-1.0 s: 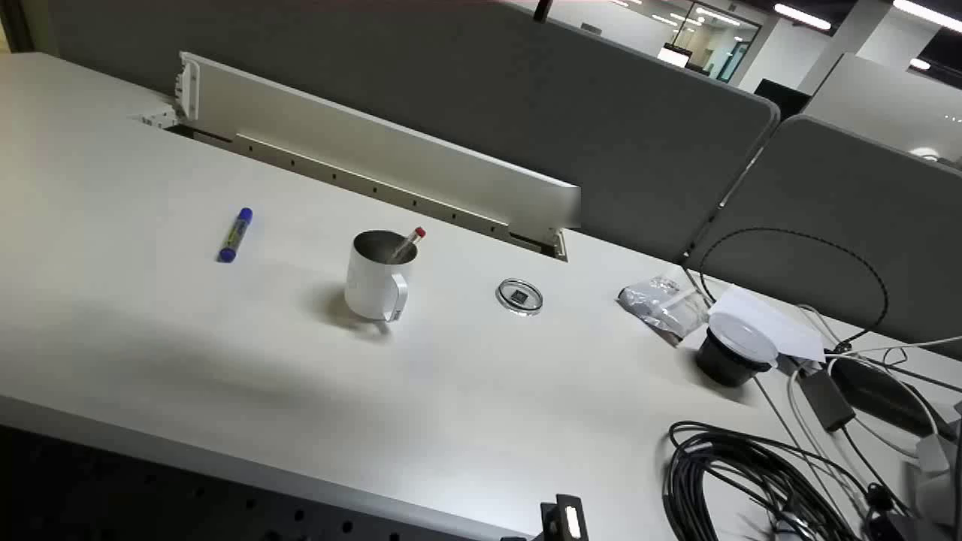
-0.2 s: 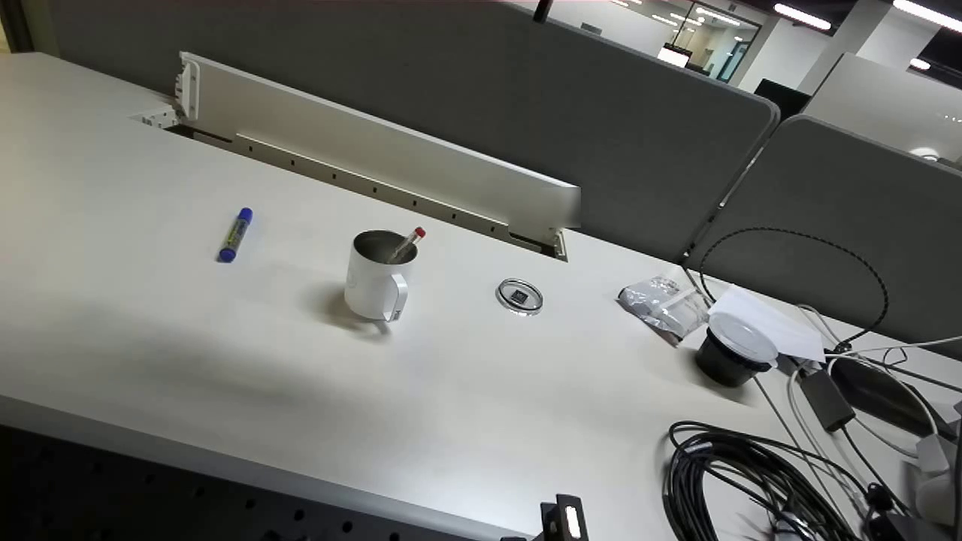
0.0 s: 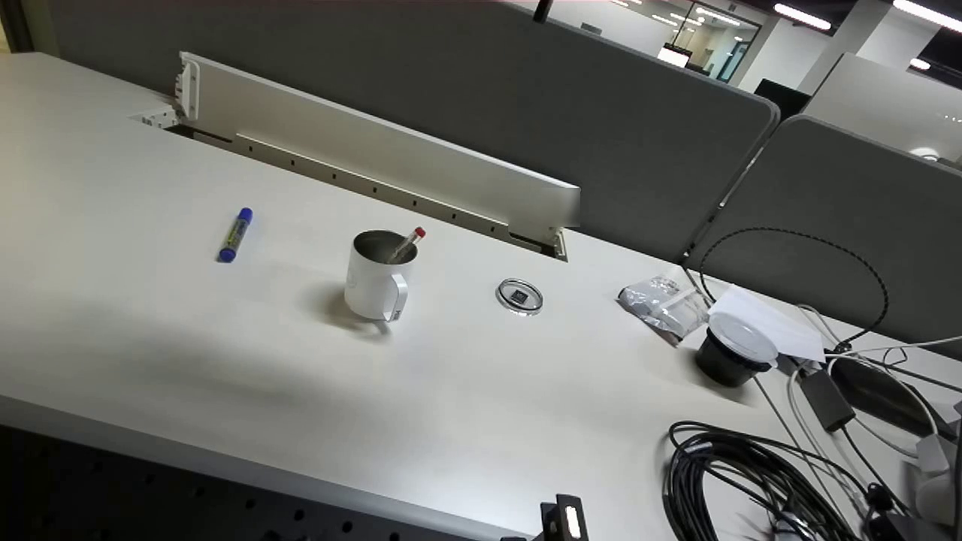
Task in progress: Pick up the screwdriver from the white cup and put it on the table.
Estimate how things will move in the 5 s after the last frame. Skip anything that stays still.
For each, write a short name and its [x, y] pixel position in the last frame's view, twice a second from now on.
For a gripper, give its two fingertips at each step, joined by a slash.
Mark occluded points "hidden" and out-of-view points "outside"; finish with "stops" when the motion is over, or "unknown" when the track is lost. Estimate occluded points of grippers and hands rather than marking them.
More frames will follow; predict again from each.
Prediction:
black robot gripper: [458, 0]/[538, 20] [458, 0]/[538, 20] [454, 9]/[533, 34] [441, 30]/[521, 70] [433, 84]/[503, 124] [428, 115]/[492, 154] [422, 134]/[486, 174] [408, 162]/[467, 199] [395, 204]/[455, 239] [401, 206]/[459, 243] [395, 207]/[446, 244]

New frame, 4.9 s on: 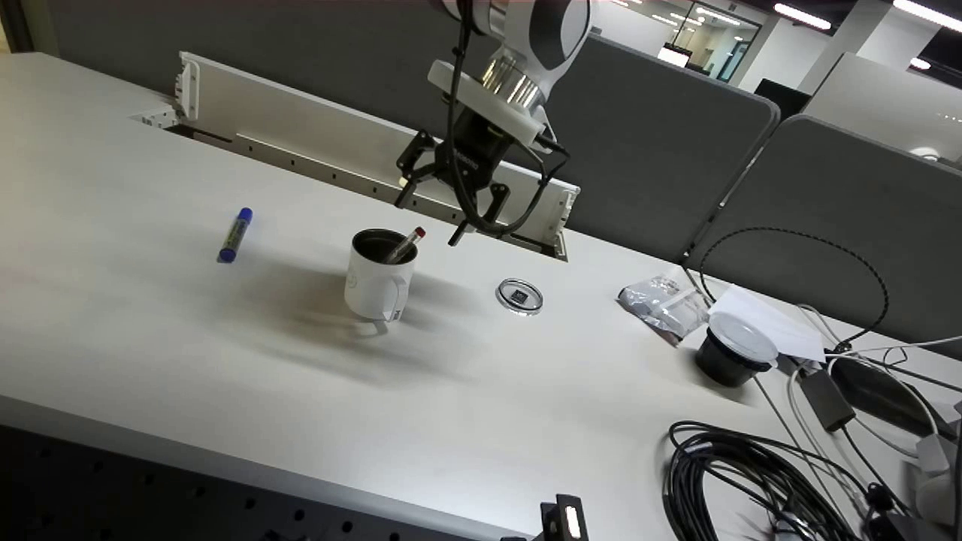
red-capped screwdriver: [392, 261] [386, 257] [378, 244] [385, 183] [399, 151] [373, 176] [347, 201] [326, 223] [323, 232] stops
black robot gripper: [395, 206]/[451, 245] [391, 214]/[417, 236] [393, 207]/[405, 221] [399, 144]/[414, 158] [414, 113]/[425, 126] [393, 147]/[403, 159] [373, 181]/[380, 193] [354, 207]/[363, 218] [344, 195]/[364, 213] [343, 161]/[380, 185] [359, 103]/[414, 133]

